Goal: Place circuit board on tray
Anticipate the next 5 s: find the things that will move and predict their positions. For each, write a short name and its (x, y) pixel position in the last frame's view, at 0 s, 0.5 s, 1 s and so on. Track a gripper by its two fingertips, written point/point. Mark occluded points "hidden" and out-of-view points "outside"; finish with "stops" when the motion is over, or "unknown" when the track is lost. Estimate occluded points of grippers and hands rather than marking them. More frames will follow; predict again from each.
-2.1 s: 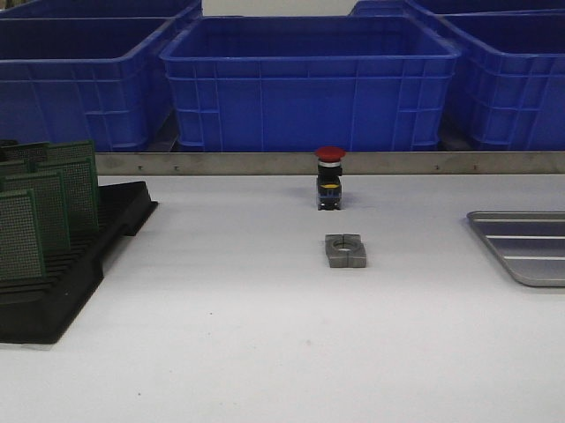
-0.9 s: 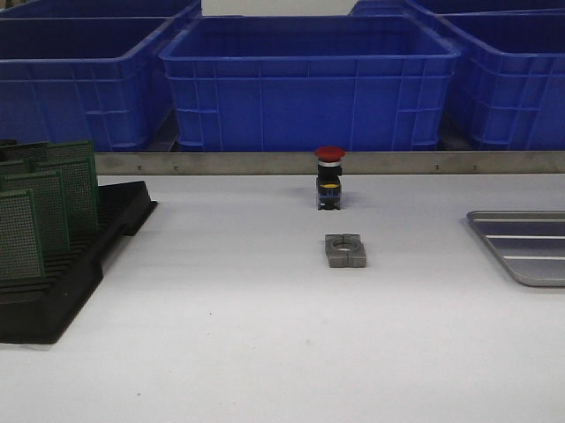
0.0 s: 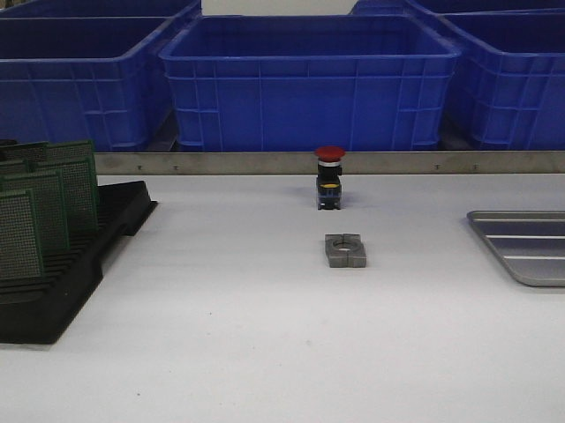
green perforated circuit board: (11, 236) (11, 236) (11, 236) (10, 237) (29, 225) (146, 149) (293, 113) (328, 104) (334, 98) stops
robot's left gripper: outside outside (17, 177)/(5, 195) (17, 208)/(9, 219) (1, 204)/(0, 205) (111, 116)/(111, 117) (301, 84)/(301, 84) (325, 65)/(325, 66) stops
robot's right gripper: outside outside outside outside outside outside outside outside outside (512, 90)/(533, 78) (381, 81)/(408, 71)

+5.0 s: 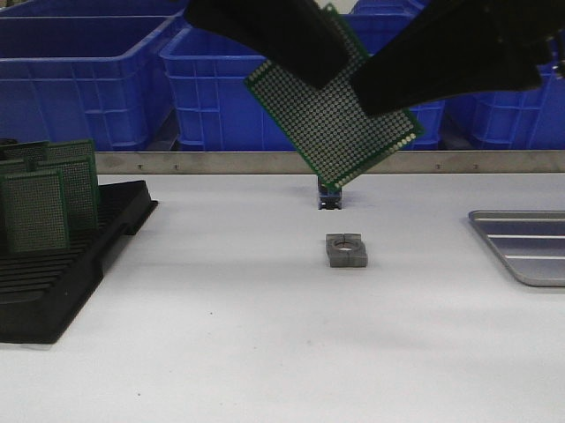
green perforated circuit board: (334, 98) (332, 103) (345, 98) (530, 97) (550, 204) (524, 249) stops
robot's left gripper: (325, 65)/(325, 65) (325, 65)/(325, 66) (315, 46)/(308, 63) (221, 27)/(220, 37) (220, 27)/(219, 37) (190, 48)/(182, 66) (32, 78)/(16, 101) outside outside outside outside
robot's right gripper: (381, 81)/(408, 71) (347, 111)/(347, 111) (361, 106)/(362, 106) (533, 106)/(534, 106) (556, 210)/(557, 210) (528, 202)/outside (537, 145)/outside (533, 140)/outside (528, 139)/outside stops

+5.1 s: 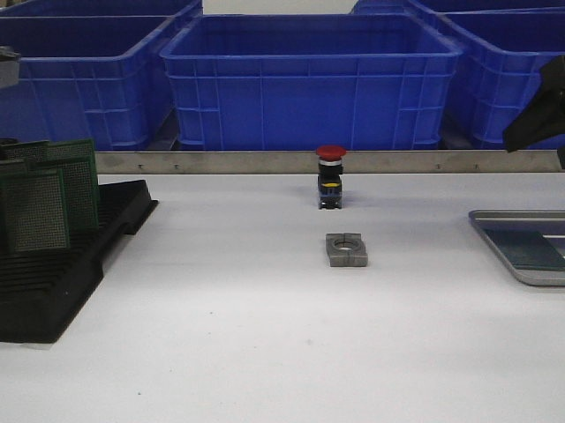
green perforated circuit board: hidden hidden hidden hidden (264, 149) (269, 144) (268, 142) (316, 138) (433, 130) (539, 191) (527, 224)
robot's left gripper: outside outside outside (218, 91)/(217, 92) (270, 104)/(270, 105) (275, 101)/(275, 101) (276, 99)/(275, 100) (276, 68)/(269, 79) (241, 35)/(236, 45) (241, 34)/(237, 44) (224, 17)/(228, 18)
robot's right gripper: (527, 139)/outside (520, 132)/(562, 150) (465, 82)/(496, 84) (368, 85)/(391, 74) (291, 99)/(313, 82) (289, 168)/(315, 153) (297, 163)/(297, 162) (301, 159)/(301, 159) (453, 151)/(454, 151) (550, 207)/(554, 209) (540, 182)/outside

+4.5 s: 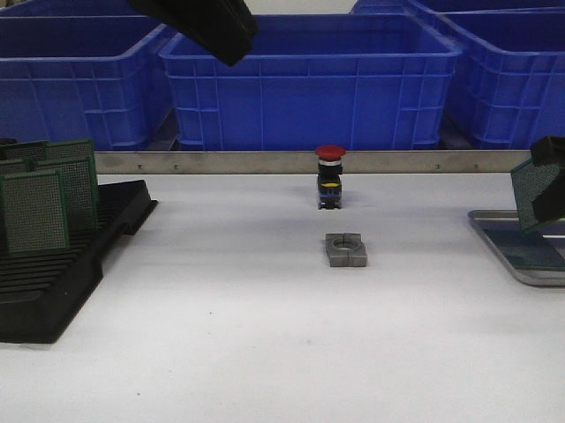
green perforated circuit board: (539, 191) (527, 224) (522, 237) stops
robot's left gripper: (241, 34)/(237, 44) (224, 17)/(228, 18) outside outside outside outside stops
robot's right gripper: (550, 207)/(554, 209) (540, 182)/outside outside outside outside outside stops

